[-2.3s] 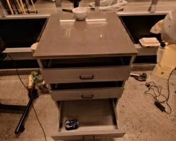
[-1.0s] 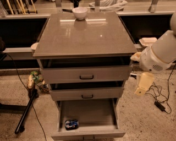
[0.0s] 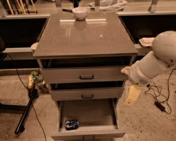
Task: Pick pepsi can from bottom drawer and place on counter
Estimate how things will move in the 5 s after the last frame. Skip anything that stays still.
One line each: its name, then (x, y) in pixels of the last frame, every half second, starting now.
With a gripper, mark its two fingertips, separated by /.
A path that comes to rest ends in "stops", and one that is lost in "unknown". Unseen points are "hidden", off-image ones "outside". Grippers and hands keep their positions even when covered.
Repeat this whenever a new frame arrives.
robot gripper with yellow fingers: (121, 71)/(126, 105) (116, 82)/(118, 116) (112, 87)/(114, 121) (109, 91)/(111, 123) (105, 94)/(107, 126) (101, 98)/(103, 128) (99, 99)/(102, 129) (95, 101)/(97, 130) (92, 103)/(94, 130) (89, 104)/(92, 130) (86, 105)/(90, 131)

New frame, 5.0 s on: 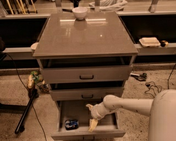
blue pepsi can: (71, 124) (71, 124) (71, 124) (71, 124) (71, 124) (71, 124) (71, 124) (71, 124) (71, 124) (71, 124) (69, 122)
robot gripper with yellow fingers: (86, 105)/(90, 131) (84, 106)/(86, 130) (81, 107)/(83, 130) (80, 106)/(81, 129) (78, 106)/(79, 128) (77, 106)/(78, 127) (76, 106)/(77, 127) (75, 107)/(76, 128) (74, 107)/(75, 128) (72, 112)/(72, 127) (70, 116)/(70, 126)

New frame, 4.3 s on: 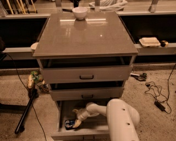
blue pepsi can: (71, 124) (70, 122) (68, 123) (72, 122) (75, 121) (78, 120) (79, 117) (80, 112) (82, 109) (84, 106) (87, 100)
robot gripper with yellow fingers: (73, 111)/(73, 127) (71, 114)/(71, 126) (69, 117)/(70, 126) (72, 116)/(73, 126) (75, 115)/(76, 126) (78, 114)/(79, 125) (79, 112)/(80, 123) (81, 107)/(81, 118) (82, 103)/(83, 115) (84, 99)/(85, 111) (88, 94)/(89, 106)

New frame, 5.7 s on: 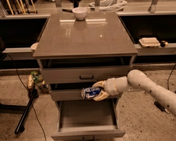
blue pepsi can: (92, 93) (99, 83) (102, 79) (109, 70) (115, 57) (114, 43) (111, 32) (108, 30) (105, 30) (103, 31) (100, 32)
robot gripper with yellow fingers: (92, 86)/(93, 99) (100, 76)/(101, 89) (102, 72)/(104, 86) (110, 62)/(112, 76) (116, 49)/(117, 64) (116, 36)/(116, 50) (113, 26)/(112, 40) (111, 25)/(109, 37) (109, 25)/(106, 37) (106, 26)/(103, 38) (104, 28)/(101, 39)

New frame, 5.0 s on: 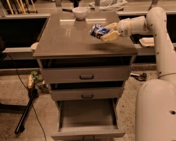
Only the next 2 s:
blue pepsi can: (100, 32) (100, 36) (100, 39) stops
robot gripper with yellow fingers: (104, 28)/(101, 39) (102, 30)/(100, 40) (106, 28)/(101, 45) (110, 27)/(105, 46) (121, 25)/(114, 46)

